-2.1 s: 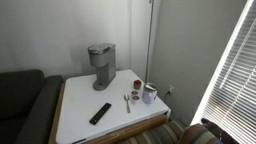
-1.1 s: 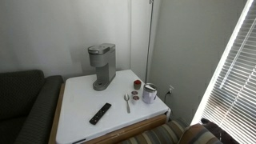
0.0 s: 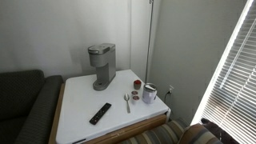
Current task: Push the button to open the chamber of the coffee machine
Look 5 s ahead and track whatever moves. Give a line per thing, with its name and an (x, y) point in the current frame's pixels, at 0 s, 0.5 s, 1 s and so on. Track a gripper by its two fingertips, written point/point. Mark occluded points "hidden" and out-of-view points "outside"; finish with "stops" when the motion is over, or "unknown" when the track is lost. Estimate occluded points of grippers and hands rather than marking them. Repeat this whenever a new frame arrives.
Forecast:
gripper: outside outside outside outside (82, 3)/outside (82, 1)/outside (94, 12)/(80, 11) (97, 24)/(83, 22) (96, 32)/(86, 30) (94, 34)/(88, 33) (92, 37)/(92, 37)

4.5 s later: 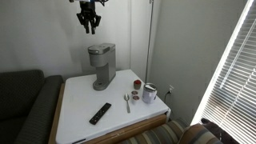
gray coffee machine: (103, 65) (103, 65) (103, 65) (103, 65) (103, 65) (103, 65) (101, 67) (95, 69) stops
gripper: (94, 34)/(88, 33) (92, 37)/(92, 37) (94, 43)/(94, 43) (96, 44)/(96, 44) (95, 48)/(95, 48) (96, 49)/(95, 49) (92, 50)/(92, 50) (86, 52)/(86, 52) (86, 52)/(86, 52) (86, 51)/(86, 51) (86, 43)/(86, 43)

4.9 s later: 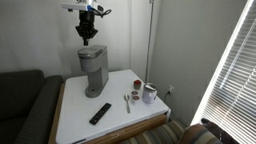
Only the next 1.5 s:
gripper: (86, 46)/(86, 46) (87, 39)/(87, 39) (87, 38)/(87, 38) (90, 37)/(84, 36)

